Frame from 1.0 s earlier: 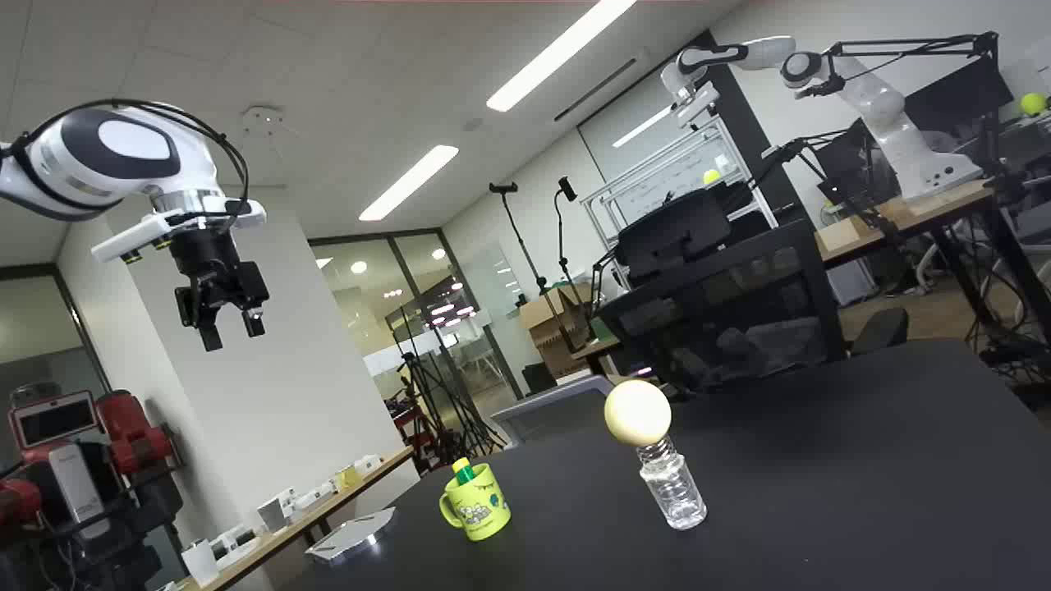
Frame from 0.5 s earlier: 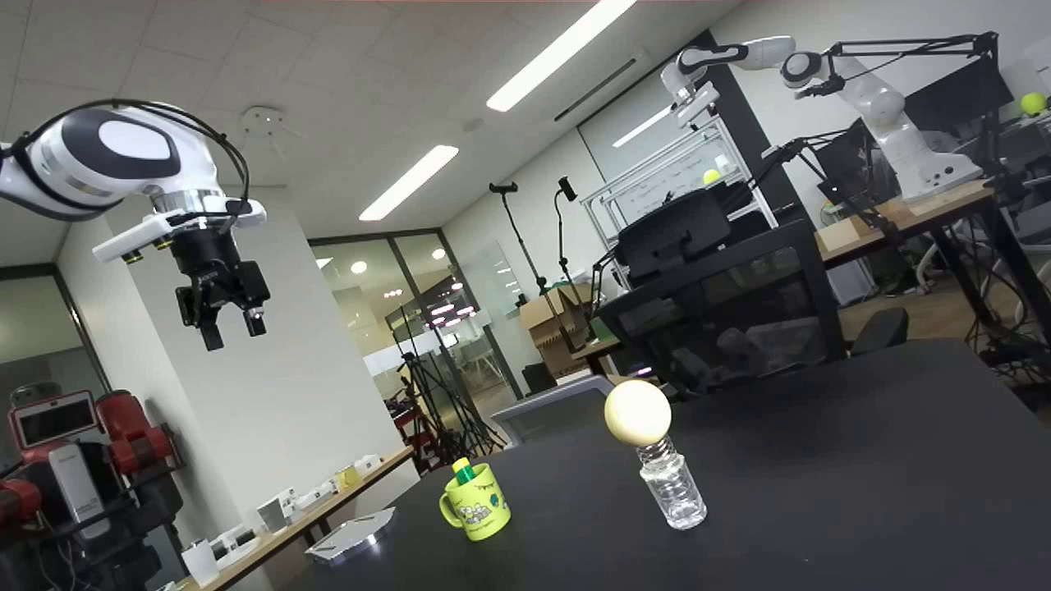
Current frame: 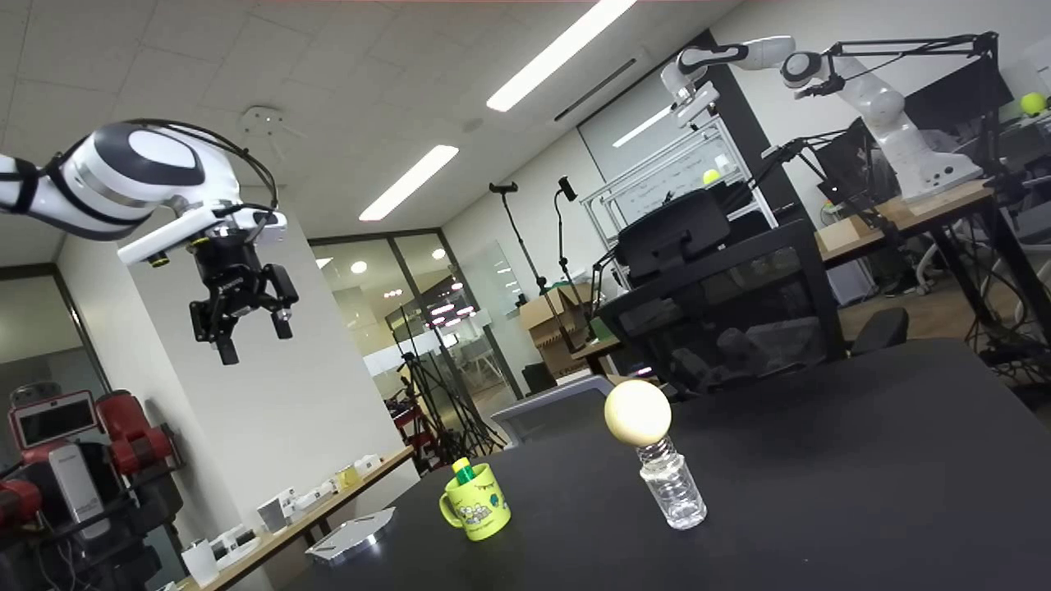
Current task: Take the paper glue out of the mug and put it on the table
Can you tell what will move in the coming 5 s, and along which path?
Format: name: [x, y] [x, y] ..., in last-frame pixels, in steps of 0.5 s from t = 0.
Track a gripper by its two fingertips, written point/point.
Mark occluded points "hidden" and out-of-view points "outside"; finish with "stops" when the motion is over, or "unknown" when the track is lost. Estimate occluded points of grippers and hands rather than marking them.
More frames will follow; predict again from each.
green and yellow glue stick: [473, 491] [473, 491] [473, 491] [473, 491] [473, 491] [473, 491] [473, 491] [473, 491] [473, 491] [472, 483] [452, 450]
gripper: [284, 338]/[234, 362] [377, 337]/[322, 365] [424, 352]/[378, 378] [428, 352]/[384, 378] [459, 384]/[416, 410] [478, 417]/[437, 443] [477, 429]/[436, 455] [477, 448]/[435, 473] [481, 462]/[448, 483] [473, 464]/[458, 473] [451, 430]/[436, 438]

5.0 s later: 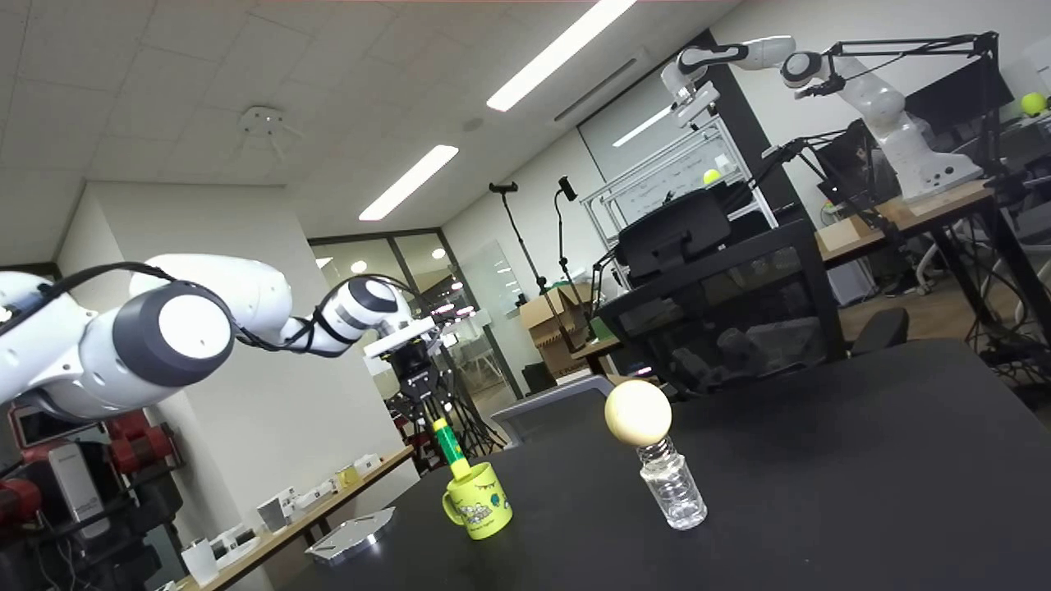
green and yellow glue stick: [452, 450] [437, 387] [452, 364] [478, 381] [506, 423] [515, 495] [507, 571] [517, 561] [542, 554] [562, 551] [562, 550]
gripper: [451, 430]/[436, 438] [430, 360]/[416, 369] [450, 340]/[436, 348] [475, 343]/[461, 351] [506, 372]/[491, 380] [522, 459]/[506, 465] [502, 542]/[484, 542] [513, 527]/[496, 527] [536, 520]/[520, 518] [553, 522]/[535, 519] [552, 512]/[512, 510]

